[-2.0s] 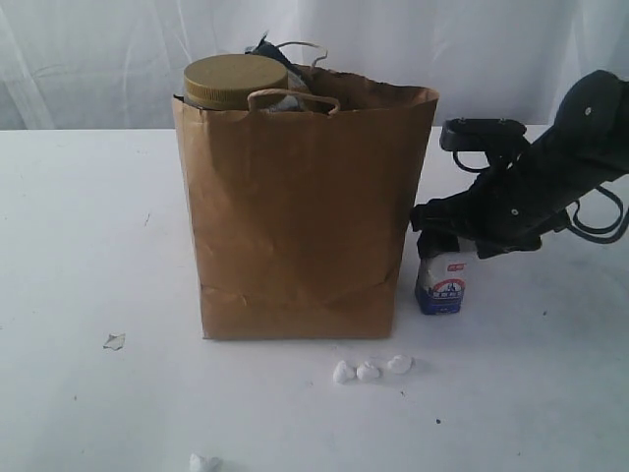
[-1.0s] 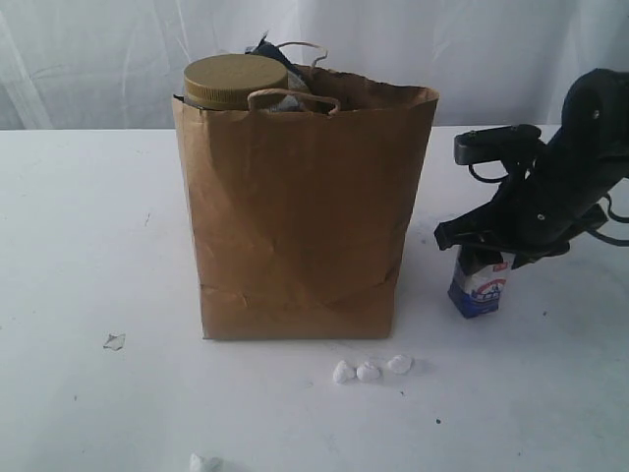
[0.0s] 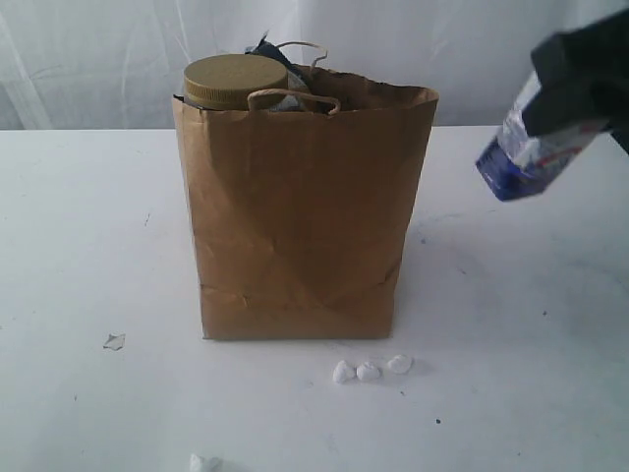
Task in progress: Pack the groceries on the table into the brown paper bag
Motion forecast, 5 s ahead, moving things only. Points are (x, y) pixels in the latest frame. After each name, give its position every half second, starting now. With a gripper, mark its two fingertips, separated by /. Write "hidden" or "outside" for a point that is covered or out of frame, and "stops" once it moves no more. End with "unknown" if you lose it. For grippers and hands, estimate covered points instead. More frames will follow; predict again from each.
small blue and white carton: (539, 141) hidden hidden hidden (350, 66) hidden hidden hidden hidden hidden hidden
robot's right gripper: (525, 120)/(582, 117) outside outside (344, 52)/(382, 53) (342, 62)/(386, 61) (343, 55)/(388, 54) outside (540, 300)/(540, 300) (405, 393)/(430, 345) (384, 378)/(410, 335) (401, 386)/(407, 377)

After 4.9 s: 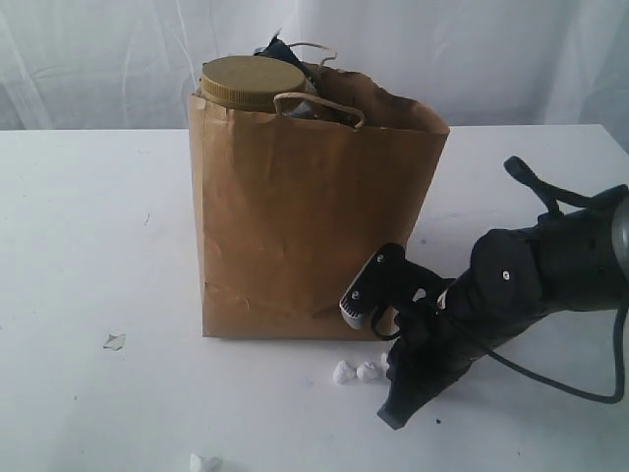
small white candy: (390, 364) (389, 366) hidden hidden (392, 369) (371, 324) hidden hidden hidden hidden hidden
robot's right gripper: (393, 381)/(406, 361) (406, 377)/(406, 376) (381, 372)/(408, 339) (382, 377)/(402, 355) (406, 392)/(408, 390) (358, 265)/(361, 264) outside (292, 68)/(324, 67) (299, 26)/(343, 23) (508, 140)/(519, 133) (372, 373)/(378, 371)

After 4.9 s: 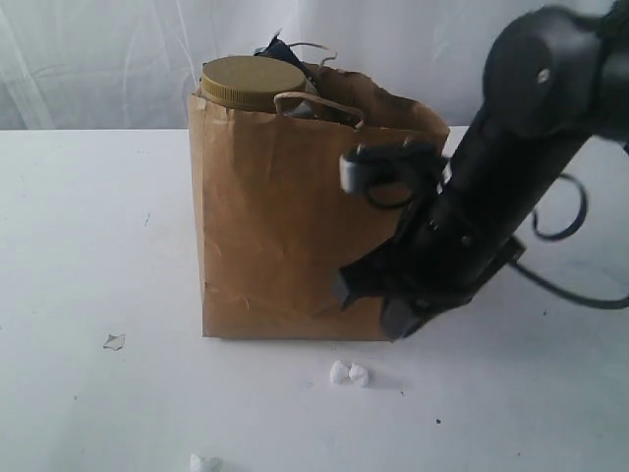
small white candy: (359, 375) hidden (359, 375) hidden (362, 407) (348, 442) hidden hidden hidden hidden hidden
robot's right gripper: (388, 330)/(395, 328) (334, 411)/(364, 397) (341, 367)/(369, 349) (343, 383)/(369, 363) (359, 395)/(364, 392) (335, 432)/(339, 430) (107, 176)/(113, 178) outside (276, 8)/(280, 8) (303, 61)/(308, 60) (298, 24)/(323, 18)

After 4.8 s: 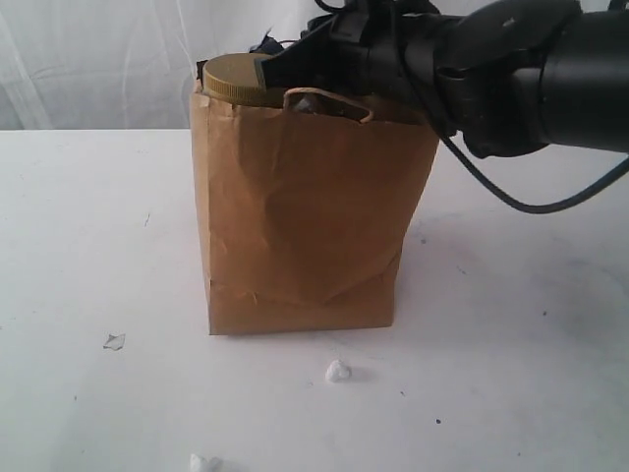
robot's right gripper: (304, 46)/(327, 41) outside (624, 155)/(624, 155) (324, 262)/(324, 262) (427, 381)/(427, 381) (337, 381)/(363, 343) (322, 388)/(349, 354) (330, 376)/(340, 364) (338, 378)/(338, 377) (344, 387)/(344, 387) (321, 383)/(352, 352)

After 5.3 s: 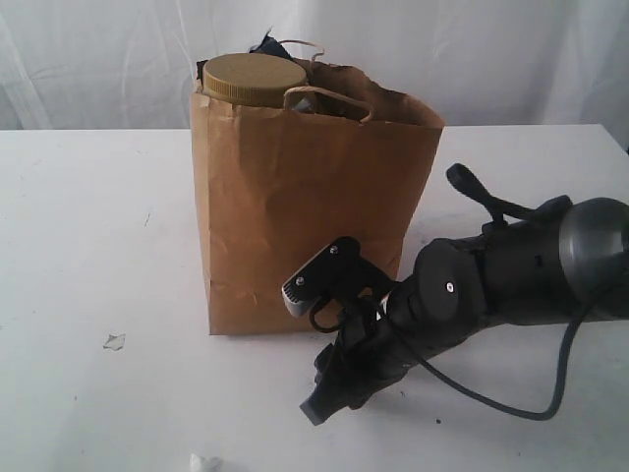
robot's right gripper: (321, 387)/(353, 356) (323, 384)/(350, 357) (332, 385)/(346, 372) (352, 410)/(359, 404) (361, 135)/(371, 129) outside (268, 52)/(279, 47) (302, 42)/(319, 35) outside (310, 24)/(311, 24) outside

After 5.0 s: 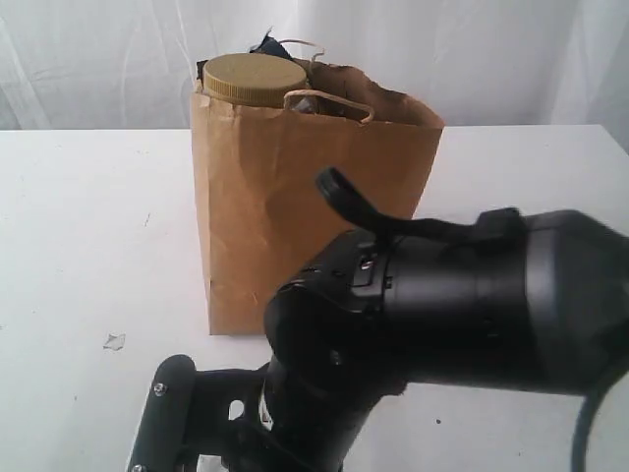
small white candy: (203, 464) hidden hidden hidden hidden (105, 91) hidden hidden hidden hidden hidden
robot's right gripper: outside outside outside/(194, 432) outside/(216, 460) (190, 450)/(193, 441) (140, 116)/(146, 108) outside (330, 74)/(336, 73) (311, 101)/(337, 95) (359, 107)/(383, 94) outside

